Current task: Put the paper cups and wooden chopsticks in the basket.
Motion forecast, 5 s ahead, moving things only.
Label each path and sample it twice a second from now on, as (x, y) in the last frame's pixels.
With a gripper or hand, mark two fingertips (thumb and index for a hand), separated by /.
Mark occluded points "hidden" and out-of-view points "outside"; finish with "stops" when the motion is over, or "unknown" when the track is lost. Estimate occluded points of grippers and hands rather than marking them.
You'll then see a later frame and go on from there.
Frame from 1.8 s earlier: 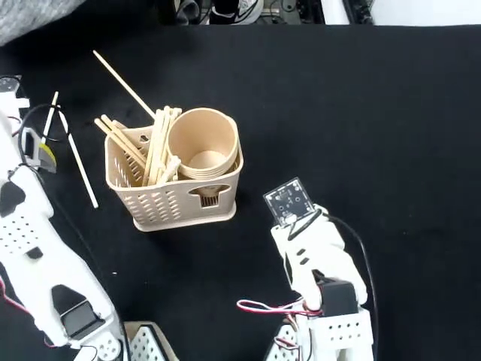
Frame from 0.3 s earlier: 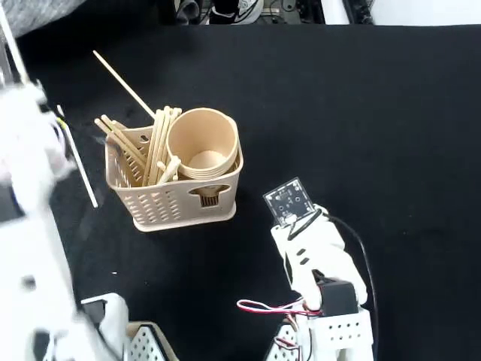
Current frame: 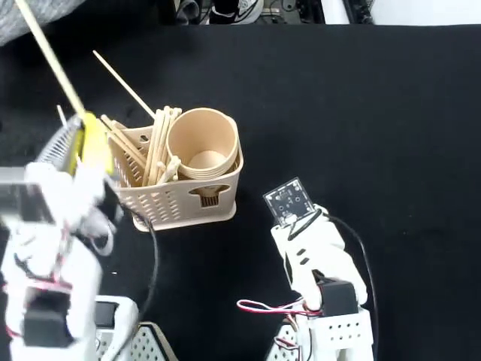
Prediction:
beige plastic basket: (174, 177) (174, 177) (174, 177) (174, 177) (178, 176) (182, 176) (186, 176) (196, 176) (201, 175) stops
stack of paper cups: (203, 146) (203, 146) (203, 146) (203, 146) (207, 145) (211, 145) (215, 144) (225, 143) (231, 142) stops
wooden chopstick: (66, 86) (135, 141) (136, 142) (136, 142) (138, 144) (139, 145) (141, 147) (149, 148) (155, 149) stops
wooden chopstick: (129, 89) (129, 89) (129, 89) (129, 89) (129, 89) (129, 89) (129, 89) (129, 87) (126, 90) (115, 99) (64, 69)
left gripper: (79, 115)/(88, 113) (129, 140)/(158, 144) (40, 117)/(77, 101) (53, 68)/(85, 59) (72, 77)/(100, 66) (92, 87)/(114, 74) (111, 96)/(129, 81) (123, 93)/(138, 83) (124, 93)/(135, 87) (111, 96)/(117, 93) (58, 65)/(65, 63)
human hand: outside outside outside outside outside outside (105, 359)/(99, 350) (111, 353)/(100, 336) (114, 349)/(100, 327) outside outside

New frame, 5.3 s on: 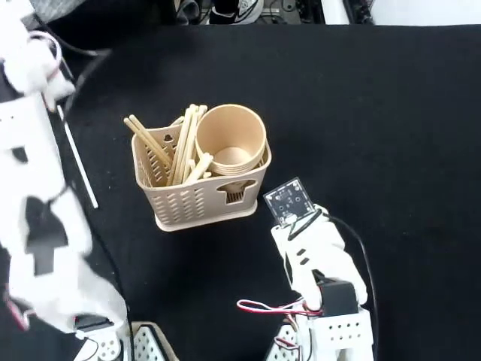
wooden chopstick: (49, 41) (99, 68) (149, 95) (180, 117) (180, 121) (181, 123) (181, 123) (180, 123) (182, 116) (174, 131) (179, 148)
left gripper: (42, 39)/(49, 37) (90, 77)/(97, 76) (138, 115)/(144, 116) (167, 139)/(173, 142) (166, 147)/(184, 148) (141, 144)/(169, 140) (122, 114)/(156, 108) (142, 79)/(177, 76) (161, 73)/(194, 70) (138, 71)/(167, 67) (36, 71)/(69, 62)

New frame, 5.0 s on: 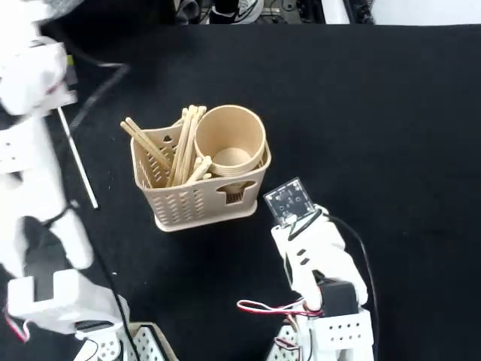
beige plastic basket: (201, 175) (201, 175) (201, 175) (201, 175) (201, 175) (200, 176) (200, 177) (201, 184) stops
stack of paper cups: (230, 143) (230, 143) (230, 143) (230, 143) (230, 143) (230, 144) (229, 144) (230, 163) stops
wooden chopstick: (152, 149) (152, 149) (152, 149) (152, 149) (152, 149) (151, 150) (151, 150) (151, 162) (152, 161) (153, 157) (153, 153)
wooden chopstick: (179, 148) (179, 148) (179, 148) (179, 148) (179, 148) (179, 149) (178, 150) (183, 160) stops
wooden chopstick: (77, 156) (77, 156) (77, 156) (63, 145) (48, 134) (62, 118) (84, 100) (102, 112) (114, 123) (124, 134) (140, 147)
left gripper: (36, 71)/(69, 62) (14, 135)/(42, 123) (57, 153)/(77, 145) (50, 142)/(63, 137) (42, 132)/(50, 129) (65, 124)/(72, 121) (95, 117)/(104, 114) (111, 135)/(120, 134) (121, 144)/(135, 142) (129, 150)/(149, 149) (136, 155)/(163, 153)

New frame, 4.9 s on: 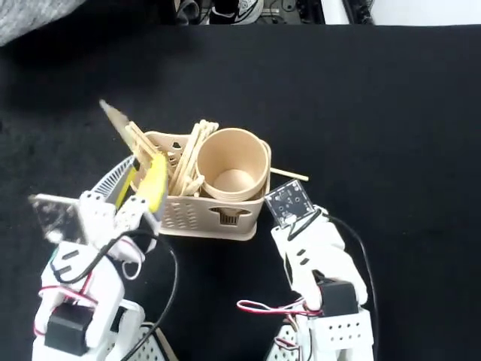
beige plastic basket: (201, 186) (201, 186) (201, 186) (195, 181) (149, 180) (112, 180) stops
stack of paper cups: (232, 165) (232, 165) (232, 165) (226, 156) (174, 146) (133, 141) (133, 150) (133, 156) stops
wooden chopstick: (153, 153) (153, 153) (153, 153) (146, 147) (98, 145) (60, 143) stops
wooden chopstick: (184, 159) (184, 159) (184, 159) (177, 152) (129, 147) (91, 144) (93, 149) stops
wooden chopstick: (133, 143) (165, 164) (165, 164) (156, 149) (108, 146) (70, 145) (73, 148) stops
wooden chopstick: (246, 163) (246, 163) (246, 163) (246, 163) (246, 163) (246, 163) (246, 163) (246, 163) (246, 163) (248, 159) (251, 153)
left gripper: (135, 155)/(161, 153) (138, 156)/(171, 153) (132, 167)/(156, 169) (138, 165)/(147, 165) (89, 163)/(98, 162) (48, 161)/(61, 157) (41, 157)/(72, 147) (37, 154)/(82, 144) (41, 154)/(89, 153) (34, 167)/(89, 163) (24, 184)/(87, 173)
right gripper: (287, 226)/(295, 223) (286, 227)/(294, 224) (286, 227)/(294, 224) (286, 227)/(294, 224) (286, 228)/(293, 225) (282, 225)/(291, 221) (267, 208)/(278, 199) (253, 191)/(265, 178) (243, 175)/(251, 159) (244, 165)/(251, 153) (248, 157)/(254, 149)

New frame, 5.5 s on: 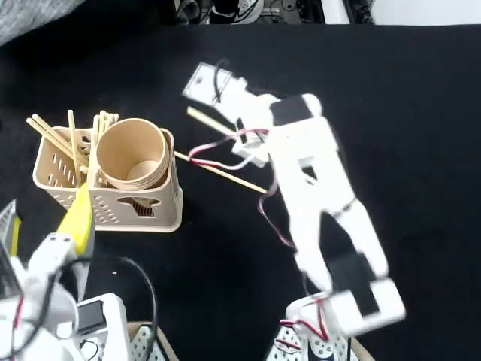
wooden chopstick: (75, 150) (75, 150) (75, 150) (75, 150) (75, 154) (75, 159) (75, 162) (76, 154) stops
wooden chopstick: (254, 147) (197, 95) (133, 66) (92, 76) (77, 102) (67, 129) (59, 149) (61, 143) stops
wooden chopstick: (214, 170) (214, 170) (214, 170) (214, 170) hidden hidden hidden (214, 170) (216, 176) (219, 179) (219, 164)
left gripper: (15, 200)/(86, 183) (4, 221)/(49, 196) (19, 237)/(38, 222) (36, 244)/(44, 238) (39, 246)/(47, 240) stops
right gripper: (253, 150)/(256, 145) (193, 105)/(204, 97) (125, 68)/(138, 60) (84, 74)/(95, 67) (94, 83)/(112, 72) (123, 80)/(152, 60) (157, 91)/(194, 63) (216, 154)/(237, 132) (237, 182)/(249, 166) (229, 183)/(235, 173) (228, 173)/(233, 166)

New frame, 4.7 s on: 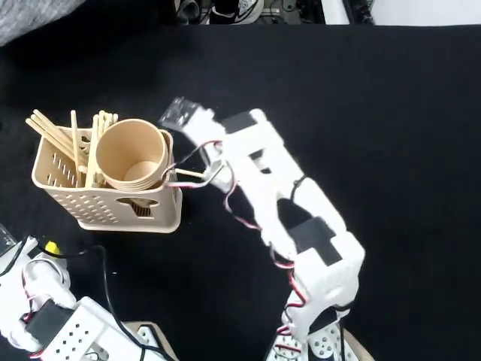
beige plastic basket: (107, 179) (107, 179) (107, 179) (107, 179) (107, 179) (107, 179) (99, 177) stops
stack of paper cups: (132, 156) (132, 156) (132, 156) (132, 156) (132, 156) (132, 156) (123, 151) (119, 153) stops
wooden chopstick: (59, 144) (59, 144) (59, 144) (59, 144) (59, 144) (59, 144) (50, 141) (46, 143) stops
wooden chopstick: (92, 153) (92, 153) (92, 153) (92, 153) (92, 153) (92, 153) (83, 149) (79, 151) stops
wooden chopstick: (77, 151) (77, 151) (77, 151) (77, 151) (77, 151) (77, 151) (67, 147) (63, 149) (61, 150) stops
wooden chopstick: (62, 140) (62, 140) (62, 140) (62, 140) (62, 140) (62, 140) (51, 138) (47, 140) stops
wooden chopstick: (219, 179) (219, 153) (219, 127) (209, 107) (158, 108) (107, 110) (71, 110) (62, 114) (63, 127) (73, 147) (73, 147)
right gripper: (225, 183)/(228, 175) (231, 166)/(235, 159) (237, 149)/(242, 144) (229, 134)/(235, 129) (162, 128)/(172, 122) (95, 122)/(109, 115) (66, 117)/(76, 109) (59, 125)/(69, 116) (59, 132)/(75, 110) (88, 118)/(107, 95) (129, 90)/(136, 83)

